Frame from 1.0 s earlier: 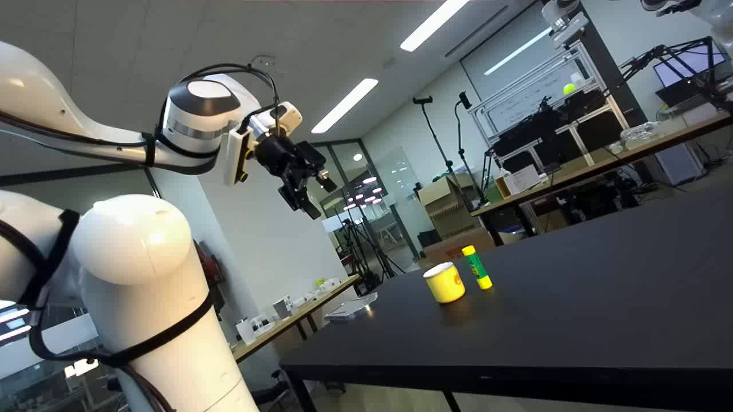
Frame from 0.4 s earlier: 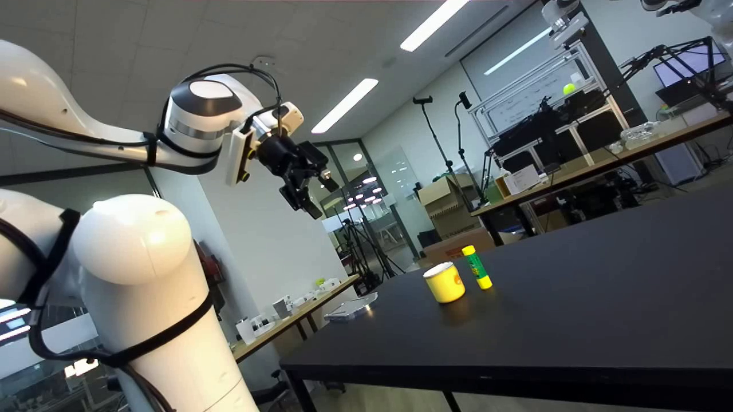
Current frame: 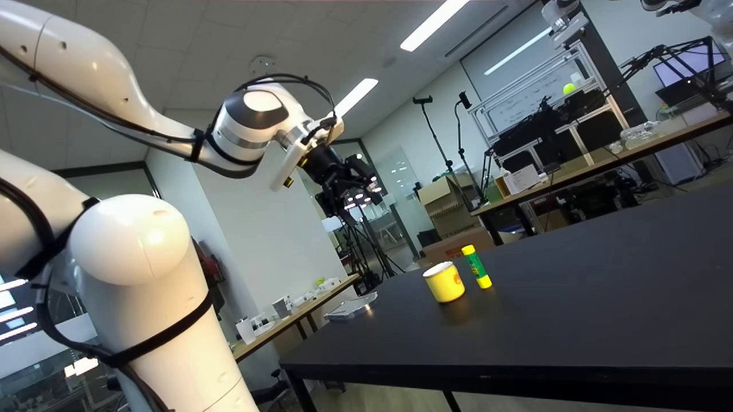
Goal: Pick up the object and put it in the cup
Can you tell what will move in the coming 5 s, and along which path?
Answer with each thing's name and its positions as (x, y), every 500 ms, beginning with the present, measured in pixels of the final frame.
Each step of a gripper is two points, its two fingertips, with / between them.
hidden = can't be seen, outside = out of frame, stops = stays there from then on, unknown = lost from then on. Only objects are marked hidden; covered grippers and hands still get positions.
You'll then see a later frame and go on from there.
green and yellow glue stick: (476, 267) (476, 267) (476, 267) (476, 267) (476, 267) (476, 267) (475, 268) (476, 266) (463, 245) (437, 226) (429, 247)
gripper: (378, 202)/(355, 224) (428, 216)/(401, 234) (473, 220)/(443, 236) (486, 231)/(457, 243) (485, 240)/(456, 251) (482, 244)/(462, 252) (475, 256)/(463, 260) (476, 256)/(466, 259) (462, 232)/(453, 237) (436, 214)/(427, 219) (425, 235)/(416, 239)

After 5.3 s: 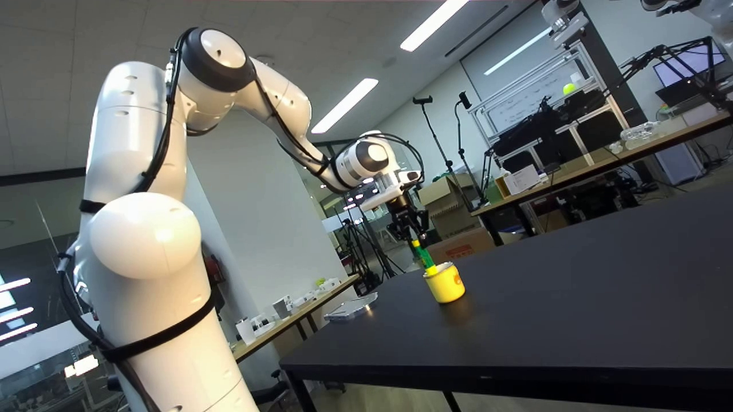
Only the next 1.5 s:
green and yellow glue stick: (425, 259) (429, 273) (432, 280) (434, 280)
gripper: (425, 247)/(416, 250) (428, 261)/(419, 264) (430, 264)/(416, 268) (428, 245)/(404, 254)

